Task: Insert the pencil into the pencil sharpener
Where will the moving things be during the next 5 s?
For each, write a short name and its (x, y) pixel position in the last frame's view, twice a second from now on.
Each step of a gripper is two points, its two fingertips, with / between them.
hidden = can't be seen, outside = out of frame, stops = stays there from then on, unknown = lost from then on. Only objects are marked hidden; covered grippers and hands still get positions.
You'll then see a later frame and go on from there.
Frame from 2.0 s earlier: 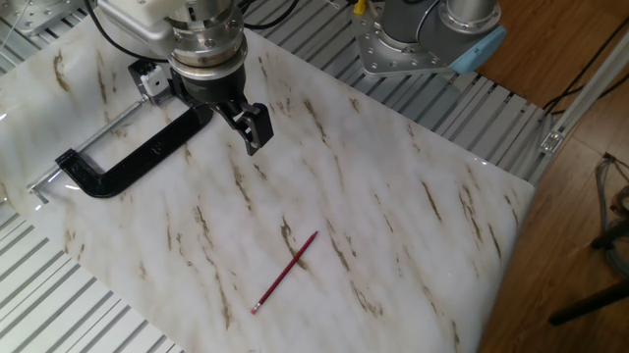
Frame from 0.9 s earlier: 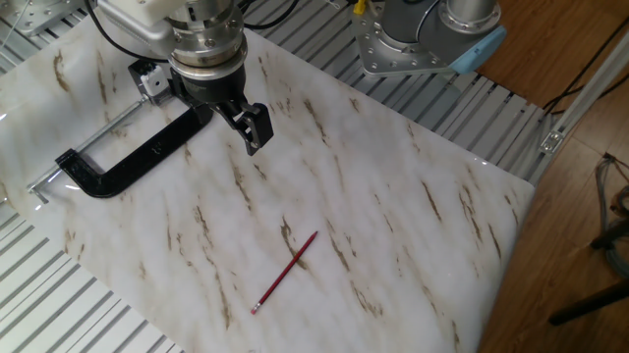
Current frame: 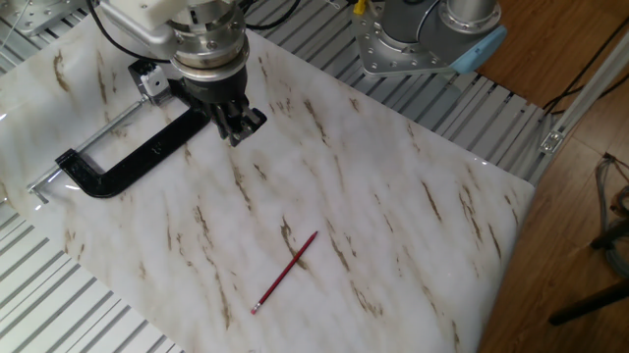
gripper: (233, 136)/(232, 136) (235, 137)/(234, 137) (242, 150)/(241, 150) (244, 191)/(243, 190) (245, 205)/(244, 205) (250, 212)/(250, 212) (256, 254)/(252, 250) (263, 291)/(247, 278) (270, 300)/(254, 287) (275, 291)/(260, 279) (281, 287)/(267, 276)

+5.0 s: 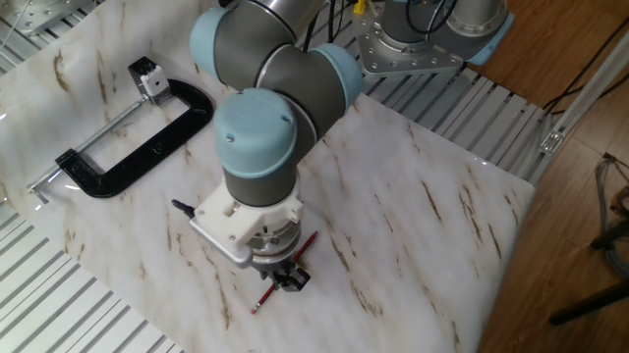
red pencil: (285, 273) (285, 273) (285, 273) (285, 273) (285, 273) (284, 273) (283, 273) (279, 262) (264, 235) (250, 213) (247, 209)
gripper: (282, 287)/(268, 276) (285, 287)/(271, 276) (287, 286)/(273, 275) (287, 285)/(274, 275) (287, 286)/(274, 276) (284, 286)/(277, 279) (279, 282)/(279, 282) (278, 273)/(277, 273) (264, 237)/(263, 237) (253, 219)/(252, 219) (249, 218)/(248, 218)

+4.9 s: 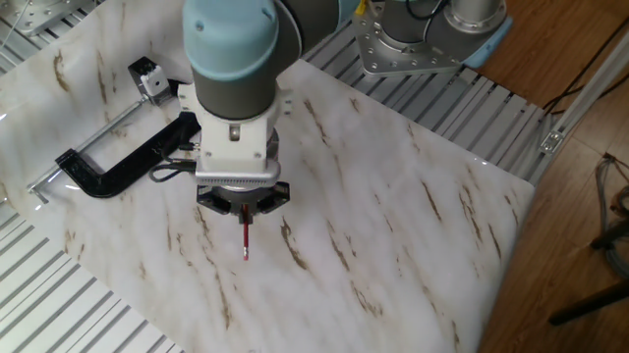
red pencil: (246, 210) (252, 203) (250, 176) (236, 160) (226, 149) (235, 148) (231, 136) (225, 126) (215, 122) (207, 121) (205, 120)
gripper: (248, 218)/(247, 218) (255, 220)/(255, 220) (256, 182)/(255, 182) (240, 164)/(240, 164) (232, 157)/(232, 157) (240, 156)/(240, 156) (243, 145)/(242, 145) (235, 132)/(235, 132) (226, 129)/(226, 129) (219, 129)/(219, 130) (220, 129)/(220, 129)

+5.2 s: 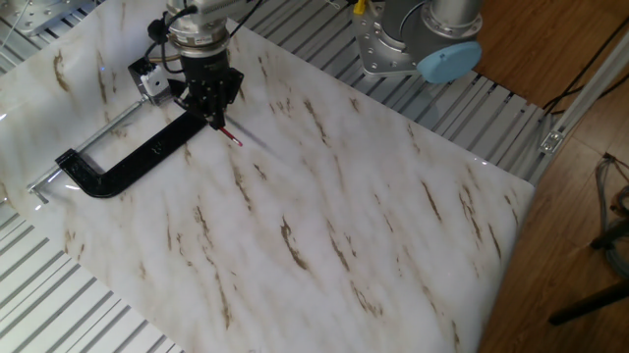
red pencil: (204, 120) (198, 115) (195, 114) (191, 113) (188, 112) (188, 110) (187, 107) (186, 105) stops
gripper: (218, 126)/(218, 126) (212, 120)/(211, 121) (208, 119)/(208, 119) (202, 118)/(202, 119) (200, 118)/(199, 119) (202, 117)/(201, 117) (201, 114)/(201, 115) (200, 112)/(199, 113) stops

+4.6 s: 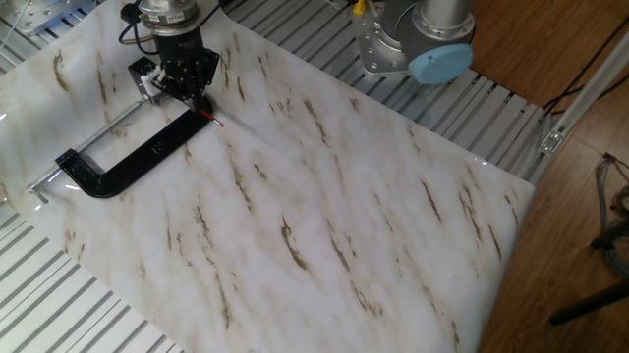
gripper: (199, 110)/(198, 110) (199, 110)/(198, 110) (197, 107)/(197, 107) (195, 104)/(195, 105) (193, 103)/(192, 103) (191, 101)/(190, 101) (189, 99)/(189, 99) (187, 98)/(186, 98) (184, 96)/(184, 97) (181, 96)/(177, 98) (184, 93)/(169, 101)

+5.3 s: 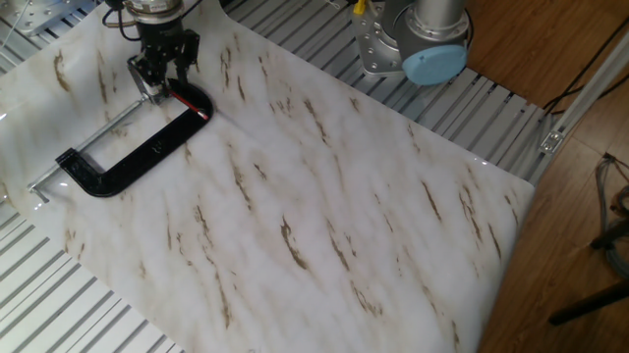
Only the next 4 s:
gripper: (184, 87)/(164, 97) (177, 77)/(159, 86) (171, 68)/(161, 72) (190, 66)/(189, 66) (194, 91)/(193, 91) (188, 103)/(187, 103) (212, 85)/(212, 85) (247, 95)/(247, 95) (250, 108)/(250, 108)

